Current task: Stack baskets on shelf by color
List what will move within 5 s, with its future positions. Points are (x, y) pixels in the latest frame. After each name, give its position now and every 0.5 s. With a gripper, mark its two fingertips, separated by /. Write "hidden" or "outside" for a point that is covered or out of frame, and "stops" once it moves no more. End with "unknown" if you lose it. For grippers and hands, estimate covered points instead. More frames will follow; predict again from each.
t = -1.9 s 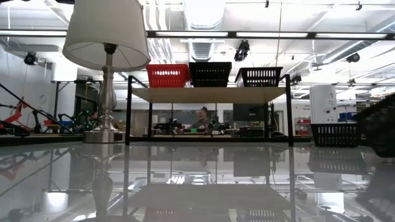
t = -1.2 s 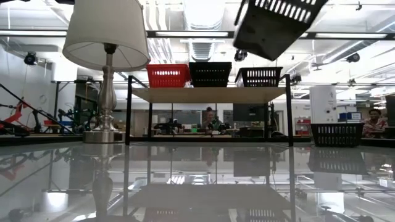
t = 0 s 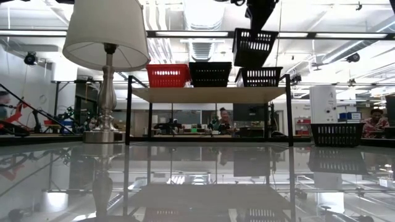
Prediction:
black plastic basket: (254, 48) (259, 59) (259, 66) (260, 70) (260, 74) stops
robot's right gripper: (252, 40)/(252, 40) (257, 51)/(257, 51) (259, 62)/(259, 62) (261, 65)/(260, 65) (261, 62)/(260, 63) (258, 39)/(258, 41) outside outside (264, 12)/(264, 12) (269, 23)/(269, 23) (270, 23)/(270, 23)

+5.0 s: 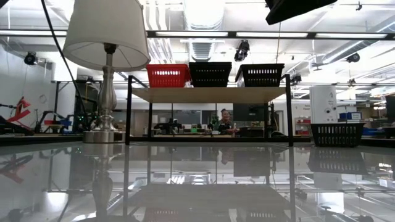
red plastic basket: hidden hidden hidden hidden hidden (44, 48) (88, 46) (131, 44) (166, 44) (167, 51) (167, 58)
robot's left gripper: outside outside outside outside outside outside outside (166, 7)/(166, 7) (167, 35)/(167, 35) (168, 47)/(168, 47) (171, 48)/(171, 48)
robot's right gripper: (270, 23)/(270, 23) (270, 22)/(270, 22) (270, 23)/(270, 23) (273, 27)/(273, 27) (274, 28)/(274, 28) (282, 40)/(282, 40) (283, 41)/(283, 41) (283, 41)/(283, 41) (284, 42)/(284, 42) stops

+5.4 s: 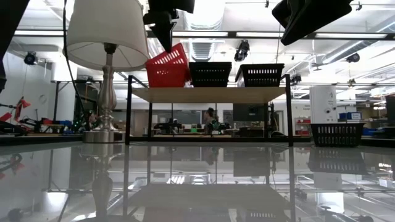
red plastic basket: (167, 63) (167, 66) (167, 70) (167, 73) stops
robot's left gripper: (171, 47)/(171, 48) (173, 38)/(173, 39) (183, 32)/(183, 33) (184, 42)/(184, 42) (171, 36)/(171, 36) outside outside outside outside stops
robot's right gripper: (285, 44)/(285, 44) (285, 44)/(285, 44) (285, 44)/(285, 44) (285, 44)/(285, 44) (286, 44)/(286, 44) (286, 45)/(286, 45) (300, 80)/(300, 80) (335, 103)/(335, 103) (341, 108)/(340, 107) (347, 116)/(343, 111) (342, 123)/(341, 117)

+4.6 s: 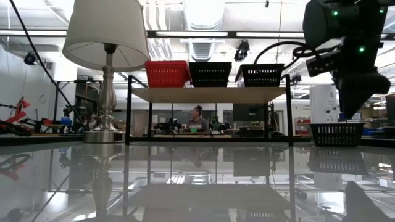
black plastic basket: (336, 135) (336, 135) (334, 135) (333, 134) (333, 134) (333, 134) (338, 134) (353, 131) (338, 99) (281, 29) (242, 9)
robot's right gripper: (348, 118)/(345, 113) (342, 126)/(341, 119) (352, 133)/(351, 131) (347, 122)/(347, 122) (332, 117)/(331, 114) (335, 125)/(332, 119) (338, 136)/(336, 131) (349, 139)/(349, 139) (343, 95)/(343, 95) outside outside

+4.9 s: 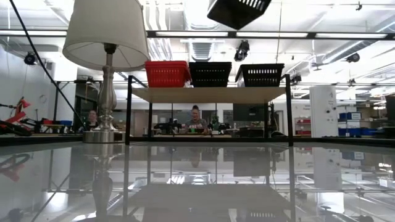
black plastic basket: (241, 5) (248, 27) (256, 50) (257, 56) (258, 61) (260, 68) (260, 73) stops
robot's right gripper: outside (244, 26)/(244, 26) (251, 44)/(251, 44) (258, 60)/(258, 60) (258, 64)/(258, 64) (258, 64)/(257, 64) (260, 53)/(259, 54) (244, 26)/(244, 26) (250, 28)/(250, 28) (270, 44)/(270, 44) (287, 47)/(287, 47)

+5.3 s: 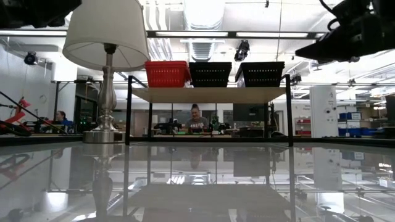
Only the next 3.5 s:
robot's left gripper: outside (90, 23)/(90, 23) (91, 27)/(91, 27) stops
robot's right gripper: (295, 55)/(295, 55) (305, 34)/(305, 34) (303, 40)/(303, 40) (302, 45)/(302, 45) stops

